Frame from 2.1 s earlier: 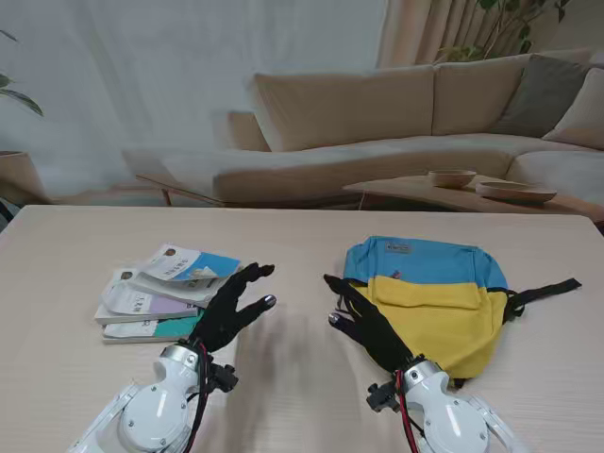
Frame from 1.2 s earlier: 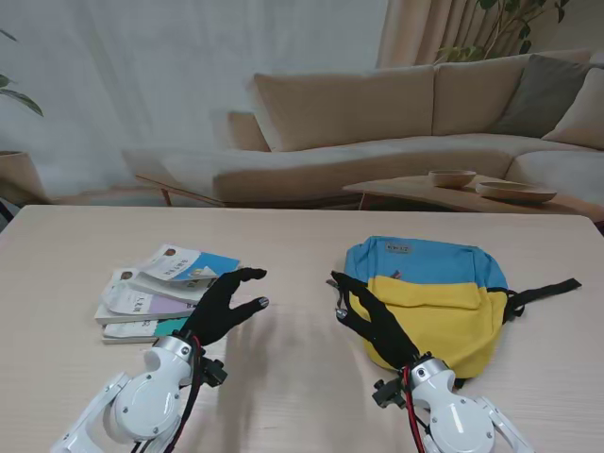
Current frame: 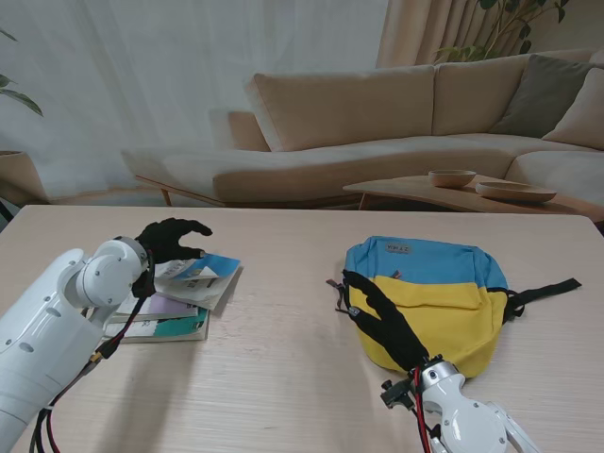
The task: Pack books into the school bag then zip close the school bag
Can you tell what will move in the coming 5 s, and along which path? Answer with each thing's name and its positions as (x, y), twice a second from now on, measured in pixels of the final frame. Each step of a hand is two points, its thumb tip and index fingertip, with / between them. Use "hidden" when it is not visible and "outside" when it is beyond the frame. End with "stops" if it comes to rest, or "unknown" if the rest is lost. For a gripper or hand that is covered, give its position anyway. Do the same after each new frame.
left hand: (205, 254)/(211, 233) (193, 268)/(207, 242) (186, 279)/(205, 248) (186, 282)/(204, 249) (185, 280)/(204, 246) (186, 272)/(204, 241) (188, 272)/(202, 245) (186, 273)/(193, 252) (180, 273)/(184, 251) (178, 270)/(183, 249) (178, 266)/(183, 247)
right hand: (350, 310)/(343, 271) (353, 307)/(346, 267) (355, 306)/(349, 265) stops

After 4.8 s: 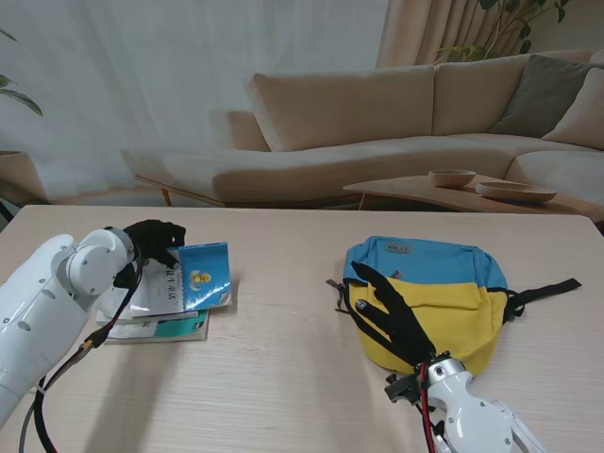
blue and white book: (177, 278) (185, 278) (205, 282) (237, 297) (260, 307) (272, 311) (274, 312) (286, 306) (293, 293) (297, 276) (297, 276)
left hand: (176, 266)/(181, 246) (181, 267)/(186, 247) (202, 269)/(204, 248) (233, 281)/(236, 259) (254, 292)/(258, 268) (267, 293)/(271, 270) (272, 290)/(285, 267) (247, 281)/(260, 247) (247, 274)/(253, 240) (262, 267)/(255, 240) (272, 274)/(260, 249)
right hand: (357, 303)/(351, 262) (355, 301)/(349, 260) (344, 297)/(341, 253) (325, 294)/(326, 251) (303, 299)/(305, 257) (295, 306)/(308, 274) (298, 305)/(312, 275) (310, 296)/(326, 270) (318, 285)/(335, 261) (324, 270)/(344, 249) (322, 269)/(342, 250)

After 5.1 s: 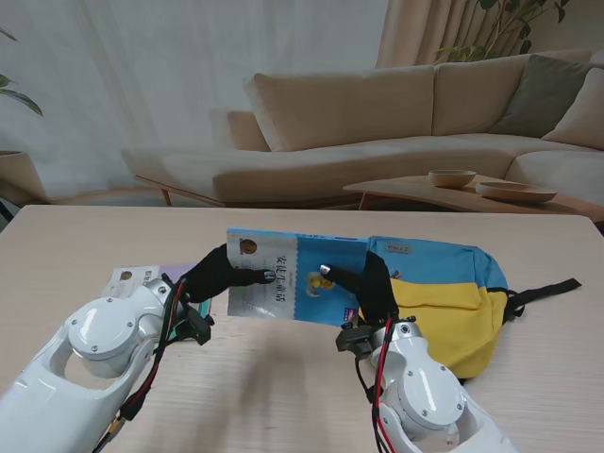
blue and white book: (297, 277) (289, 281) (270, 281) (255, 284) (252, 289) (249, 293) (249, 294) (249, 295) (250, 298) (253, 303) (263, 307)
blue and yellow school bag: (426, 306) (426, 306) (426, 306) (426, 306) (426, 306) (426, 306) (426, 306) (424, 305) (415, 304) (391, 306) (359, 311)
left hand: (274, 276)/(261, 251) (268, 277)/(256, 253) (249, 277)/(237, 254) (237, 281)/(225, 257) (234, 287)/(221, 263) (232, 292)/(219, 267) (231, 293)/(219, 269) (232, 293)/(219, 269) (232, 295)/(221, 271) (238, 299)/(226, 274) (249, 303)/(238, 277)
right hand: (321, 269)/(342, 250) (315, 273)/(336, 252) (328, 278)/(333, 250) (344, 294)/(339, 262) (378, 312)/(370, 282) (389, 338)/(383, 301) (396, 346)/(392, 317) (393, 329)/(390, 307) (372, 301)/(373, 281) (340, 274)/(345, 253) (304, 257)/(315, 237)

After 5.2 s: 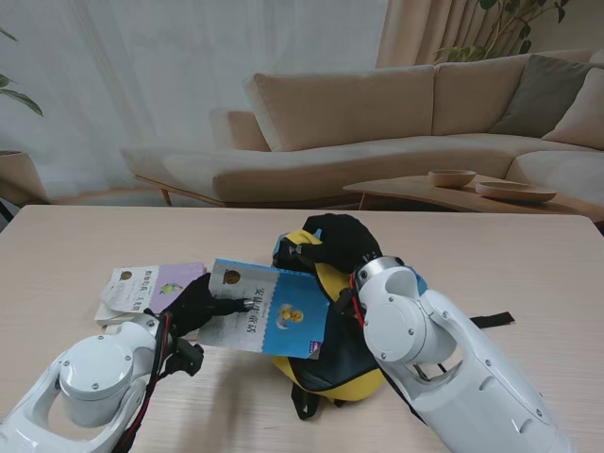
blue and white book: (267, 309) (286, 304) (300, 306) (305, 301) (302, 298) (308, 300) (314, 308) (315, 310) (314, 311) stops
blue and yellow school bag: (346, 312) (334, 315) (326, 316) (324, 316) (316, 316) stops
left hand: (254, 304)/(243, 278) (273, 298)/(263, 275) (285, 299)/(275, 276) (290, 297)/(280, 274) (285, 294)/(277, 271) (287, 294)/(277, 267) (283, 298)/(262, 254) (282, 299)/(261, 253) (280, 294)/(261, 252) (277, 294)/(262, 257) (278, 298)/(268, 266)
right hand: (291, 250)/(304, 230) (278, 253)/(289, 234) (266, 251)/(278, 233) (262, 249)/(274, 231) (259, 248)/(271, 231) stops

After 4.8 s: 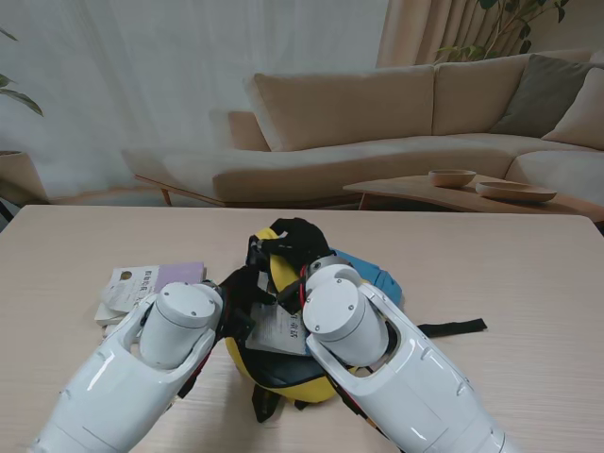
left hand: (275, 300)/(262, 266) (283, 293)/(277, 265) (284, 293)/(279, 265) (284, 289)/(280, 262) (285, 288)/(281, 261) (285, 288)/(280, 259) (284, 288)/(277, 255) (252, 293)/(247, 263) (231, 292)/(228, 260) (226, 296)/(223, 262) (225, 299)/(222, 264)
right hand: (258, 244)/(271, 229) (258, 244)/(271, 229) (259, 243)/(272, 228) (259, 242)/(273, 227) (260, 241)/(273, 226) (261, 239)/(275, 224) (263, 237)/(277, 222) (264, 252)/(277, 234) (260, 290)/(267, 271) (249, 335)/(254, 315) (239, 336)/(246, 312)

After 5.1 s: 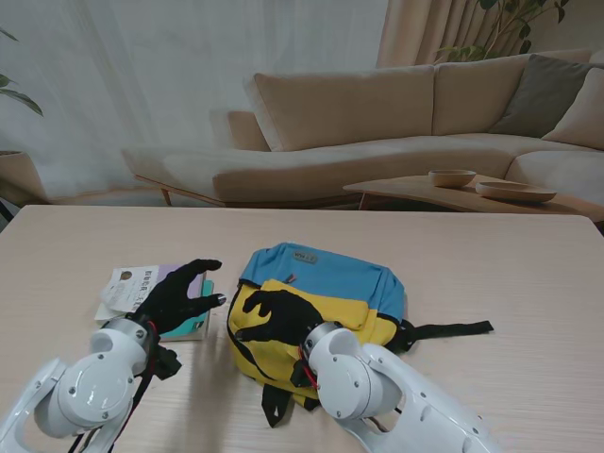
left hand: (225, 299)/(222, 264) (212, 292)/(211, 256) (197, 284)/(198, 248) (170, 279)/(172, 249) (142, 275)/(145, 249) (143, 279)/(149, 254) (150, 287)/(160, 260) (150, 292)/(161, 261) (144, 289)/(155, 259) (139, 287)/(145, 262) (137, 285)/(142, 261)
right hand: (237, 335)/(244, 310) (264, 326)/(265, 296) (288, 318)/(283, 284) (292, 317)/(287, 283) (296, 316)/(291, 282) (298, 314)/(292, 280) (301, 312)/(294, 277) stops

